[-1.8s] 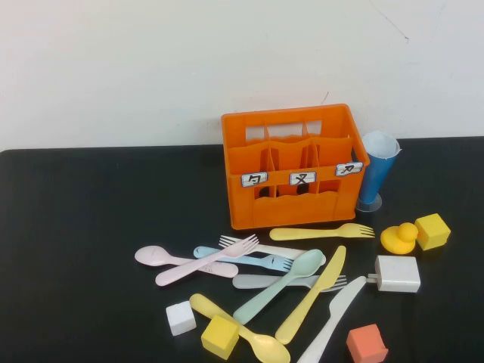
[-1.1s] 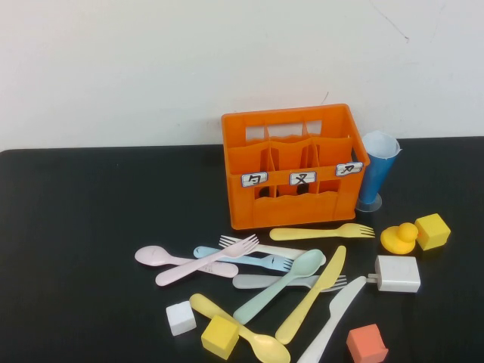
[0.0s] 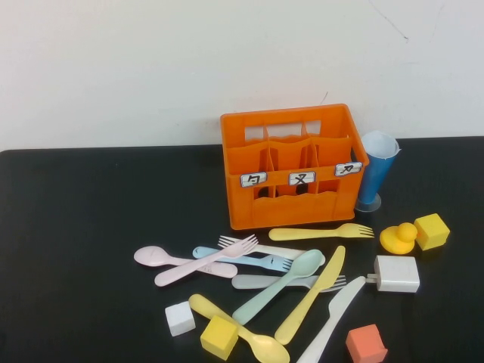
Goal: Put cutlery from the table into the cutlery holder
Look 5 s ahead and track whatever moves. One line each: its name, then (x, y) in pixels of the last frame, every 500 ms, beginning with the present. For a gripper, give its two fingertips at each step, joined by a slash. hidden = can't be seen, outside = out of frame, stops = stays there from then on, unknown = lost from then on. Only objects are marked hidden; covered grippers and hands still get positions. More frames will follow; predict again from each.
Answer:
white plastic knife: (332, 321) (332, 321) (332, 321) (332, 321) (332, 321) (332, 321) (330, 321) (329, 322) (328, 309) (346, 217) (314, 157)
yellow plastic spoon: (242, 331) (242, 331) (242, 331) (242, 331) (242, 331) (242, 331) (239, 332) (237, 332) (233, 333) (228, 335) (228, 335)
yellow cube: (220, 337) (220, 337) (220, 337) (220, 337) (220, 337) (220, 337) (218, 338) (216, 339) (213, 340) (208, 342) (208, 342)
robot's left gripper: outside (53, 327)/(53, 327) (126, 264)/(126, 264) (240, 305)/(240, 323) (318, 309)/(329, 323) (322, 336)/(332, 351) (330, 343)/(341, 358) (326, 340)/(336, 352) (307, 328)/(314, 335) (317, 249)/(325, 256) (270, 152)/(280, 156)

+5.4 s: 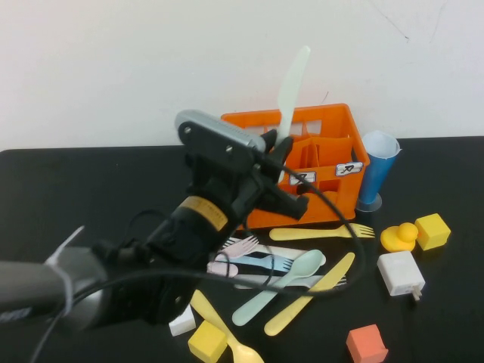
white plastic knife: (289, 110) (323, 87) (340, 95) (346, 125) (352, 154) (354, 166) stops
pink plastic fork: (208, 260) (208, 260) (208, 260) (208, 260) (208, 260) (208, 260) (208, 260) (208, 260) (207, 254) (206, 247) (207, 186)
blue plastic fork: (244, 259) (244, 259) (244, 259) (244, 259) (244, 259) (244, 259) (244, 259) (244, 259) (245, 254) (247, 248) (247, 248)
robot's left gripper: (277, 139)/(287, 142) (312, 104)/(322, 106) (338, 120)/(347, 123) (331, 133)/(355, 140) (264, 146)/(273, 151) (199, 241)/(206, 251) (187, 240)/(202, 263) (196, 259)/(211, 278) (203, 261)/(209, 269) (202, 254)/(208, 261) (206, 236)/(212, 244)

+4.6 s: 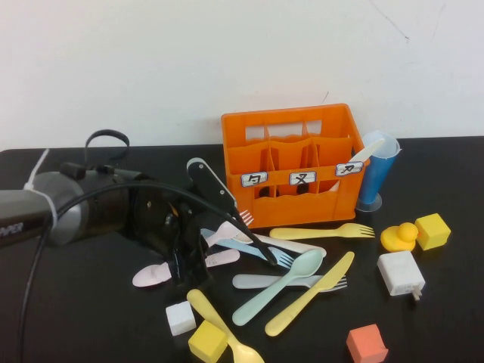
pink plastic fork: (206, 245) (207, 172) (249, 99) (298, 85) (312, 103) hidden hidden hidden hidden hidden hidden
robot's left gripper: (201, 251)/(207, 258) (204, 214)/(212, 221) (241, 98)/(252, 100) (305, 102)/(314, 104) (308, 119)/(317, 121) (304, 122)/(320, 127) (317, 127)/(333, 132) (356, 109)/(357, 110) (352, 122)/(353, 122) (300, 192)/(300, 192) (255, 197)/(255, 197)

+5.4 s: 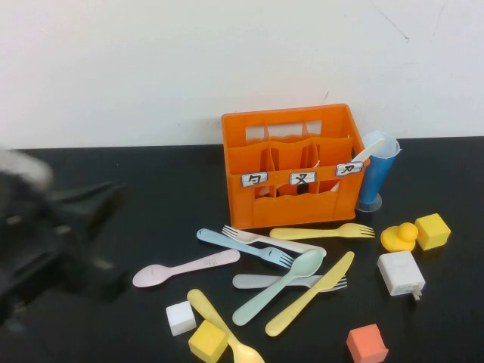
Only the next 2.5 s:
robot's left gripper: (118, 197)/(118, 197) outside outside outside outside outside

